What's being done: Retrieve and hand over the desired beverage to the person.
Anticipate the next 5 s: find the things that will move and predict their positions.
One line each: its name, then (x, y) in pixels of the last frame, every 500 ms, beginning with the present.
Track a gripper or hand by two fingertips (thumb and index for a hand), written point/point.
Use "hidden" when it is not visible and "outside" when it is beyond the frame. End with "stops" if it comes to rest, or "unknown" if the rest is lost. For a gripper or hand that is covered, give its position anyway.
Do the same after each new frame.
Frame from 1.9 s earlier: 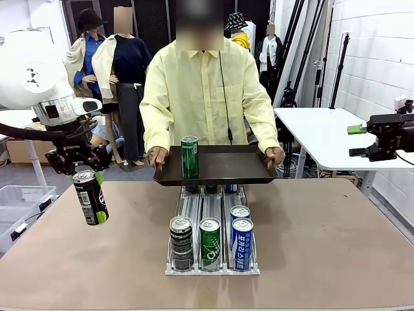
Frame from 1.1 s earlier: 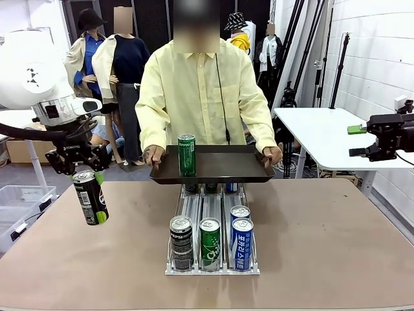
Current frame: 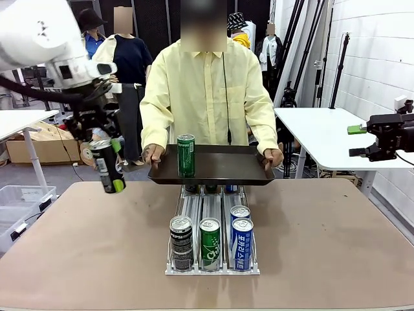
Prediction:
black Pepsi can: (108, 166) (135, 142) (153, 137) (169, 133) (189, 135) (205, 137) (211, 142) (213, 147) (213, 154) (212, 158) (211, 160)
robot's left gripper: (111, 157)/(91, 159) (141, 132)/(122, 133) (161, 126)/(142, 124) (178, 120)/(159, 117) (198, 123)/(180, 119) (215, 125)/(198, 121) (223, 131)/(206, 126) (225, 136)/(208, 132) (225, 144)/(209, 139) (224, 149)/(208, 145) (223, 151)/(207, 147)

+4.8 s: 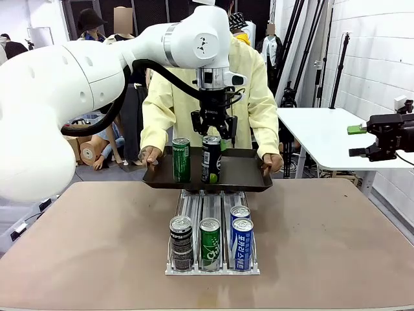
black Pepsi can: (211, 160) (212, 161) (212, 161) (211, 163) (211, 170) (210, 168) stops
green soda can: (182, 160) (182, 162) (182, 163) (182, 164) (182, 170) (181, 167) stops
robot's left gripper: (223, 151)/(207, 147) (223, 151)/(207, 147) (223, 150)/(207, 147) (223, 150)/(207, 147) (226, 147)/(204, 143) (227, 146)/(203, 142) (227, 146)/(203, 141) (227, 146)/(203, 142) (227, 146)/(203, 142) (227, 146)/(203, 142) (227, 142)/(203, 138)

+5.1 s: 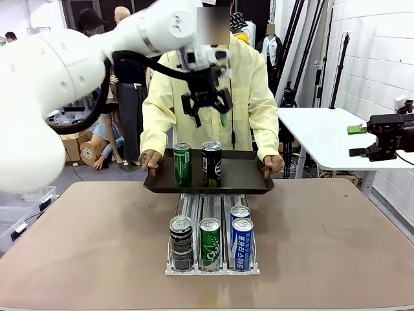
black Pepsi can: (212, 165) (211, 161) (212, 153) (211, 140) (217, 123) (235, 112) (260, 108) (285, 104) (306, 107) (325, 112) (340, 116)
green soda can: (182, 165) (182, 160) (183, 152) (184, 140) (192, 122) (216, 112) (248, 110) (281, 107) (305, 111) (328, 115) (346, 119)
dark serving tray: (209, 172) (208, 168) (209, 161) (208, 150) (214, 134) (229, 123) (248, 120) (267, 117) (288, 119) (310, 122) (327, 125)
hand on the left: (153, 167)/(145, 170) (151, 163)/(144, 167) (151, 157)/(144, 161) (153, 145)/(145, 149) (164, 128)/(156, 133) (192, 116)/(186, 120) (234, 111)/(229, 115) (276, 106)/(273, 110) (296, 108)/(295, 111) (310, 111)/(311, 114) (321, 114)/(325, 116)
hand on the right: (268, 166)/(275, 172) (267, 161)/(274, 168) (266, 153)/(272, 160) (263, 142)/(270, 150) (264, 128)/(270, 135) (268, 119)/(272, 126) (269, 118)/(271, 124) (269, 117)/(270, 123) (292, 121)/(293, 126) (320, 125)/(322, 130) (342, 129)/(345, 133)
robot's left gripper: (226, 135)/(202, 134) (210, 87)/(186, 98) (175, 98)/(157, 119) (124, 160)/(115, 185) (100, 162)/(99, 188) (98, 156)/(98, 183) stops

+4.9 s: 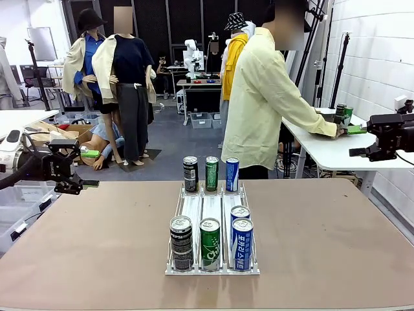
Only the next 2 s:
hand on the left: (322, 114)/(325, 116) (321, 115)/(324, 117) (314, 114)/(315, 117) (303, 110)/(300, 116) (298, 110)/(295, 116)
hand on the right: (342, 129)/(345, 133) (343, 131)/(345, 135) (335, 133)/(335, 137) (322, 134)/(321, 140) (319, 134)/(319, 139)

